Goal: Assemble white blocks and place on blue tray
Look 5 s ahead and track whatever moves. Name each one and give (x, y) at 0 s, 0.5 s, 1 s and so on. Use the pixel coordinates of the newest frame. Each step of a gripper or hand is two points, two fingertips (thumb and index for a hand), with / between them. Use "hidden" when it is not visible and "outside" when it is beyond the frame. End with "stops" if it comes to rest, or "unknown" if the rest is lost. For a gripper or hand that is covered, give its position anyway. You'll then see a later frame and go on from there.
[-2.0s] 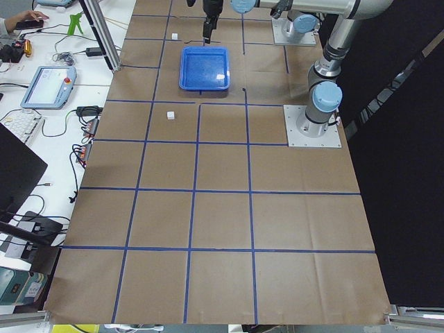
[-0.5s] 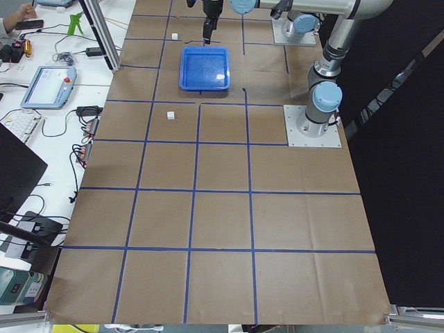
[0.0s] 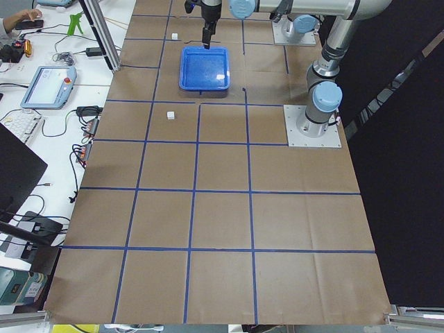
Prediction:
small white block: (171, 115) (171, 115) (171, 115) (171, 115) (169, 113) (168, 111) (172, 101) (188, 76) (198, 73) (206, 71) (207, 71)
human hand: (36, 17)/(42, 15) (33, 15)/(39, 17) (30, 13)/(34, 16) (25, 10)/(30, 13) outside outside outside outside outside outside outside
robot's left gripper: (205, 54)/(210, 40) (194, 77)/(197, 62) (178, 102)/(180, 87) (177, 117)/(178, 103) (173, 121)/(174, 108) (172, 117)/(172, 112) (172, 103)/(175, 98) (186, 77)/(191, 75) (199, 69)/(205, 69) (205, 72)/(210, 72) (207, 73)/(213, 72)
robot's right gripper: outside outside outside outside outside outside outside (187, 12)/(172, 13) (185, 26)/(170, 25) (183, 34)/(169, 33) (184, 36)/(170, 35)

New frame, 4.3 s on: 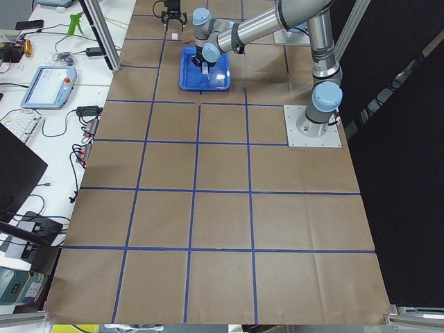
small white block: (175, 36) (175, 36) (175, 36) (174, 35) (173, 32) (179, 30) (186, 33) (197, 47) (208, 60) (210, 65) (209, 66)
robot's left gripper: (203, 71)/(209, 71) (207, 72)/(213, 72) (206, 72)/(214, 72) (200, 61)/(216, 60) (209, 45)/(226, 40) (210, 39)/(223, 30) (209, 40)/(216, 27) stops
robot's right gripper: (184, 32)/(170, 32) (184, 36)/(170, 35) (183, 36)/(170, 36) (180, 38)/(174, 37) (178, 34)/(172, 33) (182, 28)/(177, 28) (198, 37)/(192, 37) (207, 55)/(201, 54) (213, 65)/(208, 64) stops

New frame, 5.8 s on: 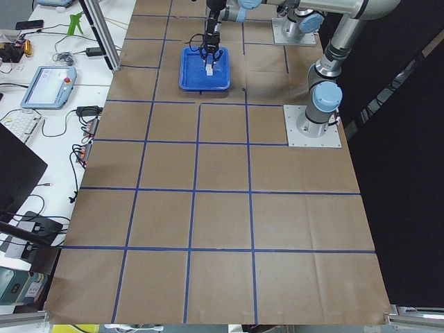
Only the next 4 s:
robot's right gripper: (213, 69)/(207, 68) (213, 69)/(207, 69) (214, 70)/(208, 69) (214, 69)/(208, 69) (215, 69)/(207, 68) (216, 69)/(205, 67) (217, 66)/(202, 63) (215, 54)/(200, 52) (213, 33)/(201, 29)

